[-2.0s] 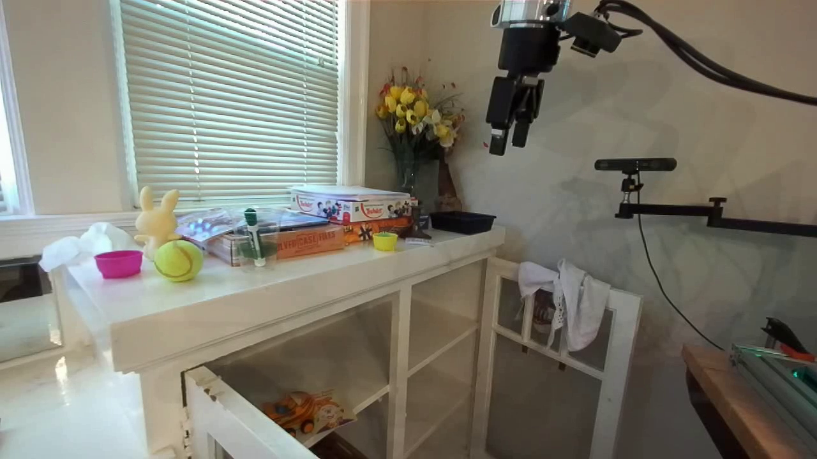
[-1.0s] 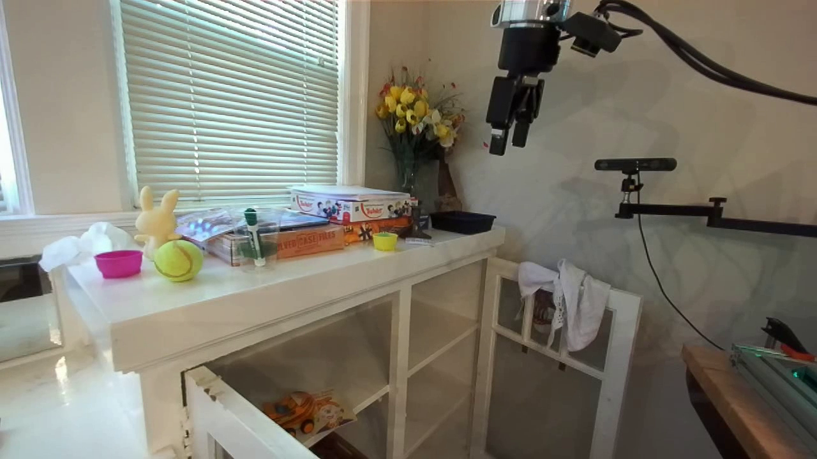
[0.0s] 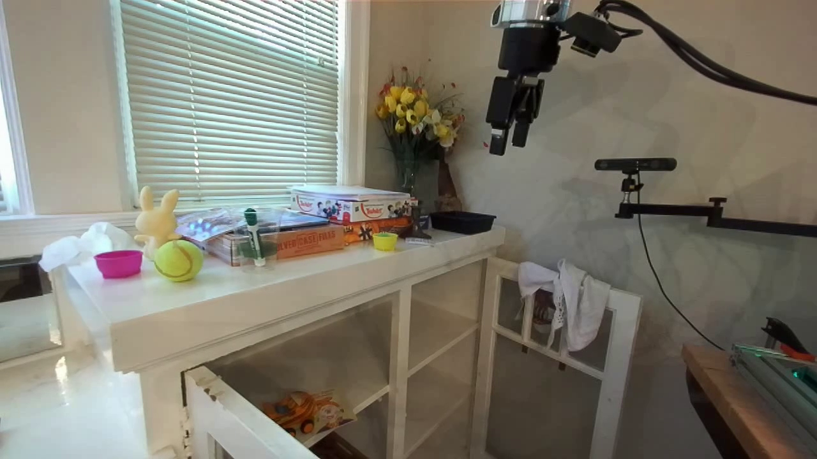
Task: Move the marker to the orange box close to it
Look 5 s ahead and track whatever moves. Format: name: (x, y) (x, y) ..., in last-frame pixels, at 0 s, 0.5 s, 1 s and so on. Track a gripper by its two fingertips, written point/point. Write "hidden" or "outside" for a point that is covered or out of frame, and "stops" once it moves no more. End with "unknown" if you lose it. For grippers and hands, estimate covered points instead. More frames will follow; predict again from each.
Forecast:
gripper: (517, 147)/(496, 154) (517, 147)/(496, 154) (517, 147)/(496, 154) (517, 147)/(496, 154) (517, 147)/(496, 154) (501, 145)/(480, 150) (458, 151)/(439, 154) (404, 138)/(388, 138) (370, 131)/(352, 130) (368, 132)/(350, 132) (338, 141)/(320, 142)

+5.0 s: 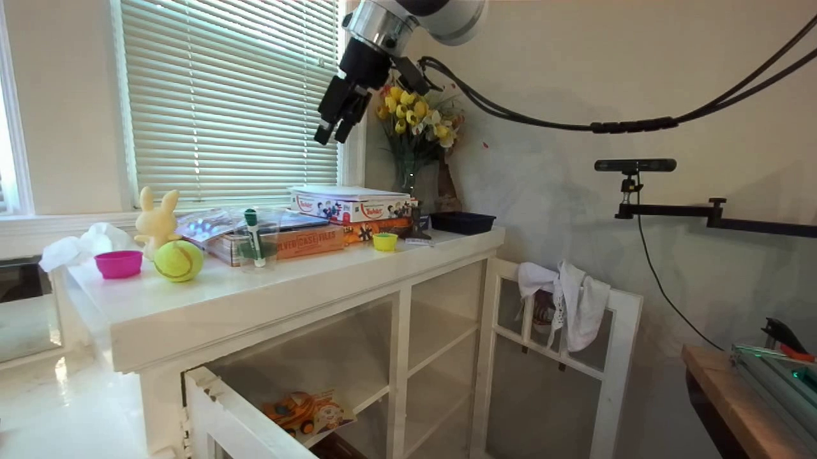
gripper: (338, 141)/(320, 142) (296, 151)/(286, 151) (298, 154)/(308, 152) (285, 160)/(305, 163) (280, 172)/(311, 175) (278, 183)/(314, 186) (277, 184)/(313, 188) (275, 200)/(317, 208) (260, 191)/(303, 201) (268, 196)/(288, 202) (268, 202)/(288, 207)

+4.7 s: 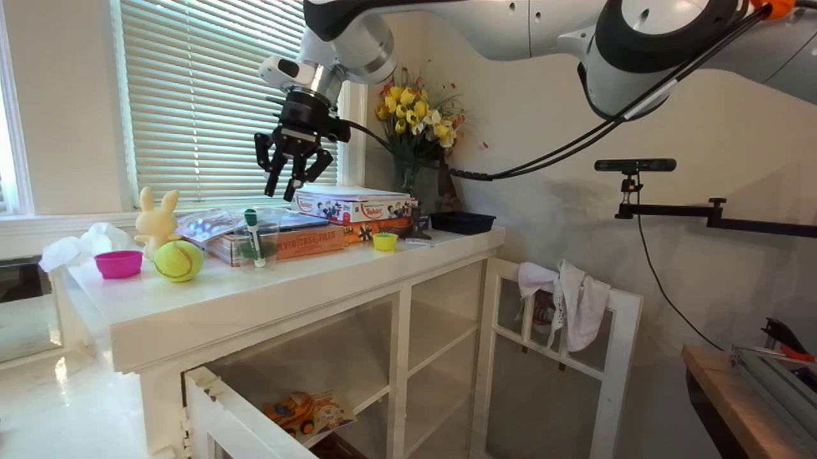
gripper: (269, 197)/(287, 202) (264, 206)/(287, 213) (257, 205)/(276, 211) (250, 198)/(272, 205) (246, 195)/(267, 202) (248, 205)/(269, 212) (251, 208)/(268, 213) (259, 211)/(260, 212) (253, 210)/(268, 215) (247, 215)/(278, 225) (260, 224)/(271, 227)

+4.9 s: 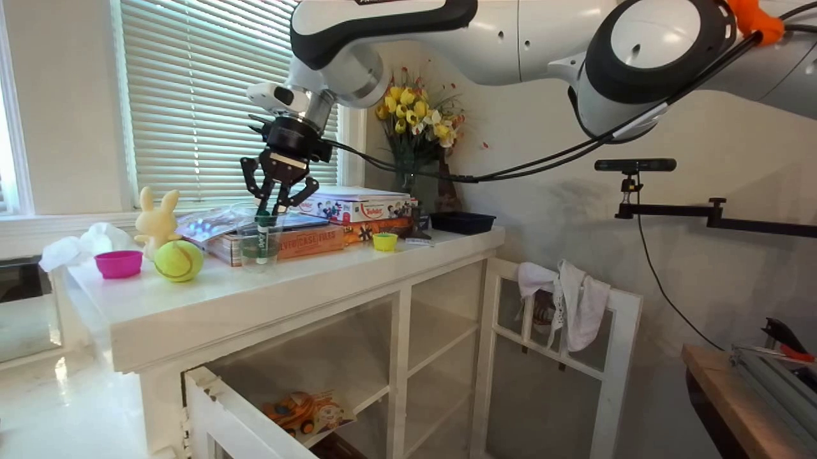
green-capped marker: (263, 237) (266, 236) (260, 226) (249, 204) (244, 166) (247, 164) (252, 172) (272, 169) (282, 167) (292, 173) (307, 183)
clear plastic cup: (259, 246) (263, 246) (260, 241) (249, 230) (239, 209) (240, 204) (241, 203) (258, 225) (291, 321) (310, 421) hidden
gripper: (260, 224)/(270, 227) (264, 223)/(274, 226) (257, 211)/(266, 214) (248, 188)/(257, 192) (244, 146)/(251, 151) (248, 147)/(255, 152) (250, 160)/(257, 164) (274, 154)/(278, 159) (278, 155)/(282, 159) (278, 158)/(282, 162) (303, 171)/(313, 180)

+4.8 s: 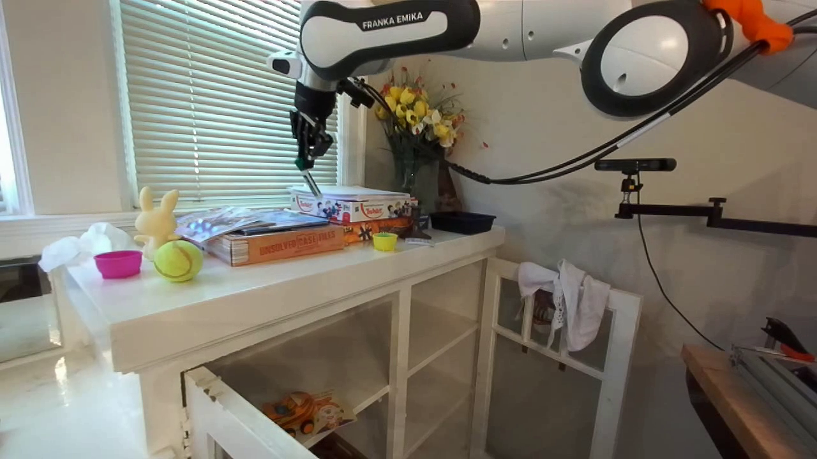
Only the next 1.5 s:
green-capped marker: (309, 177) (305, 192) (301, 206) (297, 219)
gripper: (301, 161)/(307, 167) (293, 171)/(312, 185) (284, 162)/(308, 179) (266, 159)/(285, 179)

